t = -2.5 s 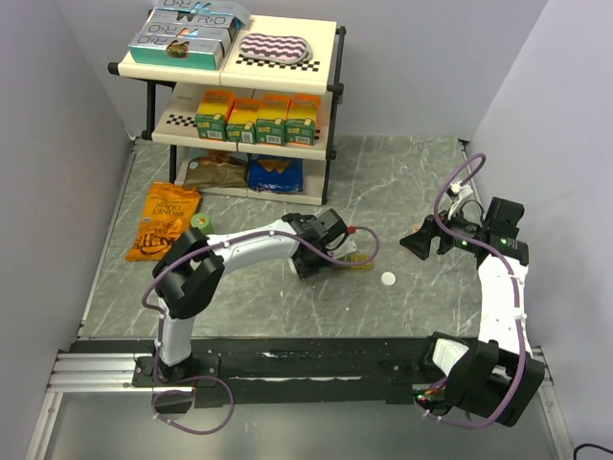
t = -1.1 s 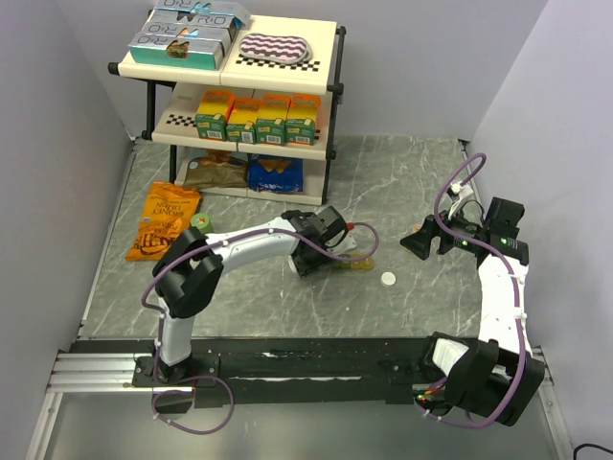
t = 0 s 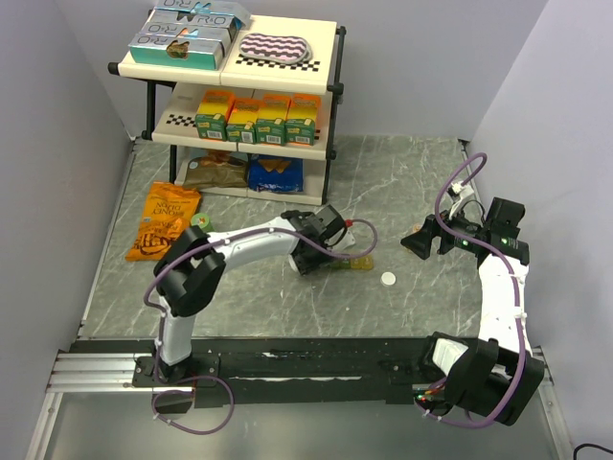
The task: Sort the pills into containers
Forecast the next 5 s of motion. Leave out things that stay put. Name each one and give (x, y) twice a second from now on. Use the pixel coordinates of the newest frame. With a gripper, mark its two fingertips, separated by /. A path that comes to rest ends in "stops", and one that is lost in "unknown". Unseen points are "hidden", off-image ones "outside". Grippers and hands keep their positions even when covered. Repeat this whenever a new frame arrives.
white pill bottle: (306, 261) (305, 262) (305, 263) (304, 262) (302, 262) (303, 262) (301, 264) (294, 265) (301, 271) (301, 287) (302, 303)
robot's left gripper: (298, 256)/(305, 271) (298, 257)/(305, 273) (296, 261)/(303, 277) (295, 258)/(302, 274) (293, 258)/(300, 273) (297, 258)/(304, 274) (296, 259)/(304, 275) (297, 256)/(305, 272) (302, 263)/(310, 281) (299, 284)/(306, 304) (310, 297)/(315, 316)
robot's right gripper: (402, 240)/(423, 228) (403, 240)/(423, 228) (403, 240)/(423, 228) (403, 239)/(423, 228) (403, 239)/(423, 228) (403, 241)/(423, 230) (403, 241)/(424, 230) (402, 243)/(422, 230) (391, 259)/(405, 232) (364, 301)/(355, 263) (340, 316)/(324, 283)

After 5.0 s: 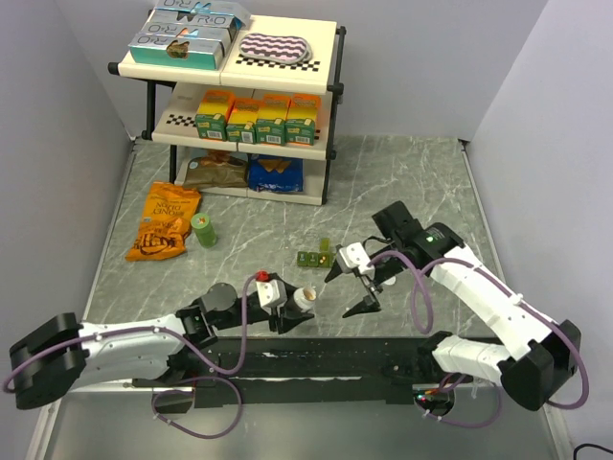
white pill bottle: (301, 302) (311, 306) (309, 305) (302, 306) (291, 306) (290, 306) (292, 307) (302, 310) (320, 308) stops
white bottle cap: (388, 279) (388, 279) (388, 279) (388, 279) hidden hidden hidden (373, 284) (338, 297) (333, 301) (333, 300)
robot's left gripper: (309, 295)/(314, 315) (320, 298)/(325, 318) (320, 296)/(325, 315) (307, 299)/(312, 318) (298, 298)/(305, 317) (298, 298)/(304, 317) (299, 299)/(305, 318) (311, 306)/(315, 325) (330, 303)/(332, 323) (334, 306)/(336, 325) (332, 308)/(333, 327)
robot's right gripper: (342, 316)/(325, 282) (325, 317)/(309, 288) (323, 310)/(310, 281) (376, 288)/(381, 261) (387, 297)/(386, 269) (389, 293)/(387, 268) (388, 284)/(387, 274) (373, 283)/(371, 269) (342, 306)/(334, 290) stops

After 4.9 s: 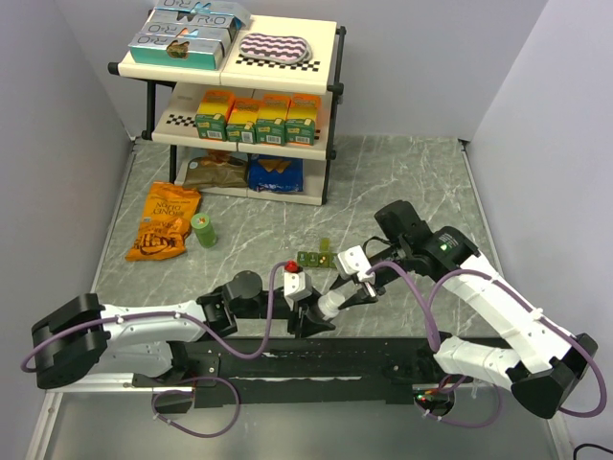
white pill bottle: (322, 310) (321, 311) (321, 311) (318, 312) (308, 306) (307, 298) (307, 292) (307, 288) (305, 282) (303, 275) (304, 271)
white bottle cap: (333, 300) (333, 301) (331, 304) (328, 305) (318, 295) (316, 287) (315, 282) (315, 276) (312, 270) (309, 263) (309, 259)
robot's left gripper: (333, 307)/(335, 327) (331, 309)/(332, 328) (331, 308)/(333, 328) (329, 309)/(331, 329) (321, 298)/(324, 318) (320, 288)/(325, 309) (320, 282)/(325, 303) (320, 280)/(325, 300) (320, 279)/(327, 299) (313, 271)/(323, 289) (310, 262)/(322, 277)
robot's right gripper: (338, 306)/(330, 291) (337, 308)/(330, 292) (335, 311)/(327, 295) (332, 312)/(324, 297) (321, 303)/(314, 288) (318, 295)/(311, 279) (317, 286)/(310, 270) (317, 284)/(311, 268) (315, 285)/(309, 269) (309, 275)/(308, 261) (306, 263)/(309, 250)

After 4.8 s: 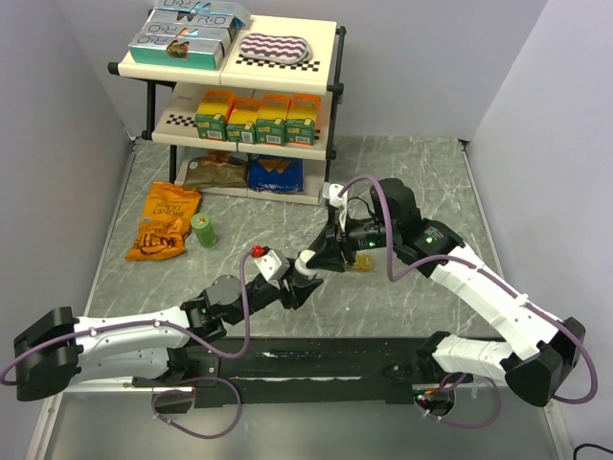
white pill bottle: (304, 271) (305, 272) (308, 280) (311, 302) (312, 308) (311, 301) (309, 285) (305, 266) (299, 248) (305, 261) (308, 276)
white bottle cap: (307, 259) (310, 259) (314, 269) (318, 293) (320, 300) (319, 292) (317, 276) (312, 255) (305, 234) (312, 250) (315, 268)
robot's left gripper: (310, 262)/(322, 278) (314, 260)/(326, 276) (319, 272)/(327, 291) (322, 300)/(324, 321) (324, 304)/(326, 325) (322, 294)/(324, 315) (318, 284)/(319, 304) (311, 257)/(319, 273) (304, 238)/(316, 252) (315, 251)/(321, 269) (320, 273)/(321, 292)
robot's right gripper: (306, 264)/(308, 251) (307, 273)/(310, 247) (333, 286)/(320, 243) (337, 311)/(312, 275) (331, 321)/(312, 297) (325, 312)/(307, 286) (318, 289)/(309, 273) (311, 262)/(309, 249) (302, 243)/(308, 229) (324, 245)/(323, 208) (327, 291)/(306, 255)

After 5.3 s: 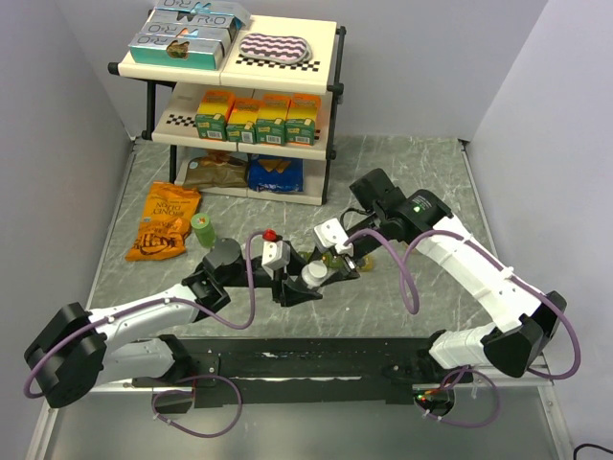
white pill bottle: (309, 279) (308, 268) (307, 260) (310, 271) (311, 282) (309, 278) (304, 264) (307, 274) (312, 289) (306, 284) (303, 280)
white bottle cap: (317, 271) hidden hidden (316, 263) (319, 274) (316, 268) (309, 249) (313, 263) (318, 282) (311, 274) (307, 268)
robot's left gripper: (322, 275)/(322, 295) (313, 258)/(320, 276) (318, 247)/(329, 263) (323, 268)/(326, 287) (326, 281)/(325, 301) (323, 276)/(326, 295) (309, 254)/(322, 268) (320, 264)/(327, 282) (325, 286)/(324, 307) (326, 289)/(325, 309) (311, 258)/(323, 271)
robot's right gripper: (320, 286)/(308, 264) (307, 264)/(305, 248) (304, 258)/(310, 229) (336, 284)/(320, 242) (326, 295)/(308, 265) (314, 281)/(307, 265) (301, 257)/(303, 243) (315, 261)/(310, 223) (331, 308)/(308, 274) (319, 295)/(309, 279) (299, 261)/(301, 248)

